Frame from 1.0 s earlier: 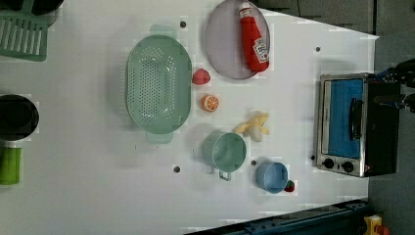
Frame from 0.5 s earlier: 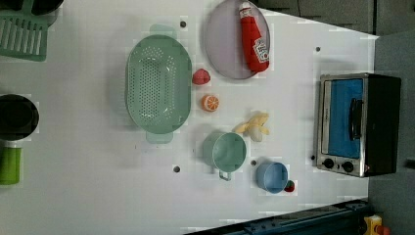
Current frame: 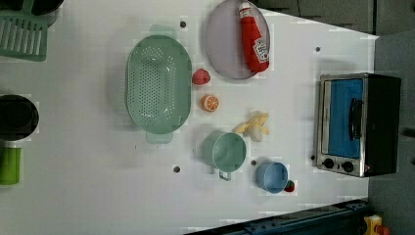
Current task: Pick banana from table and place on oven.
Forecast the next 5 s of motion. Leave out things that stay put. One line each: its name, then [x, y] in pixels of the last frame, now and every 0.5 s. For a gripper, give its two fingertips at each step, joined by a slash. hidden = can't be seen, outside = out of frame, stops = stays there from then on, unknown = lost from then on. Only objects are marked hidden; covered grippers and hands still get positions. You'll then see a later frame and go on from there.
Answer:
peeled toy banana: [254, 127] [254, 127] [254, 127] [254, 127] [254, 127] [258, 121] [302, 116] [369, 124] [404, 129] [402, 129] [408, 131]
black robot gripper: [401, 132]/[413, 155] [299, 128]/[318, 150] [271, 121]/[290, 140] [246, 125]/[265, 142] [245, 129]/[258, 140] [250, 125]/[260, 133] [292, 121]/[303, 131] [364, 125]/[375, 136] [401, 129]/[411, 140] [396, 130]/[408, 141] [402, 134]/[412, 145]

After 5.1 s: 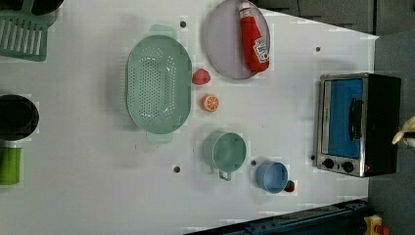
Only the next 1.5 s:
peeled toy banana: [410, 132] [386, 126] [387, 122] [387, 120]
black robot gripper: [403, 135]/[413, 145] [397, 122]/[410, 139] outside outside

